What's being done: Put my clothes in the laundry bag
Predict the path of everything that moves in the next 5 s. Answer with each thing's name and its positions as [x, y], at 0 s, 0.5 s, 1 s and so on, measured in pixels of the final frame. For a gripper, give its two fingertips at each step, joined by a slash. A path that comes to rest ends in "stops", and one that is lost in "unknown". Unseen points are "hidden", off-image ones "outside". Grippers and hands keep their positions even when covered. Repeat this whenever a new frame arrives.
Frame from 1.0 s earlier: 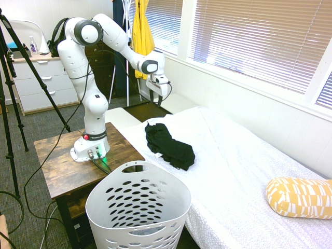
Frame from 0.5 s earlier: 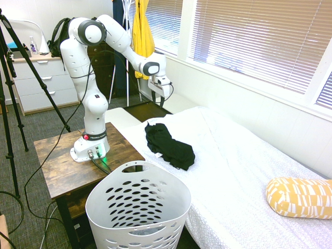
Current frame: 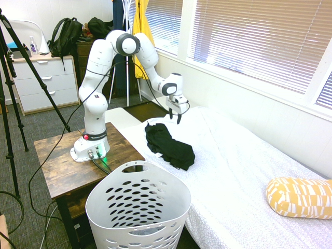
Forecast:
black garment: [169, 147] [169, 147] [169, 147] [169, 147] [169, 147] [169, 147] [169, 147] [169, 146] [171, 143] [176, 132] [182, 116]
gripper: [177, 121]/[171, 117] [181, 139]/[174, 134] [179, 146]/[172, 141] [179, 154]/[172, 148] [178, 155]/[172, 149] [176, 155]/[172, 151] [175, 154]/[173, 152] [172, 150]/[172, 150] [172, 137]/[172, 137] [181, 113]/[180, 113] [187, 88]/[187, 88]

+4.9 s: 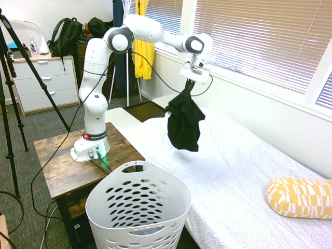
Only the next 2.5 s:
black garment: [184, 120] [175, 104] [164, 141] [153, 181] [147, 206] [142, 228]
gripper: [186, 97]/[186, 96] [180, 71]/[180, 71] [146, 94]/[145, 94] [148, 149]/[148, 149] [137, 180]/[137, 180] [140, 183]/[139, 179]

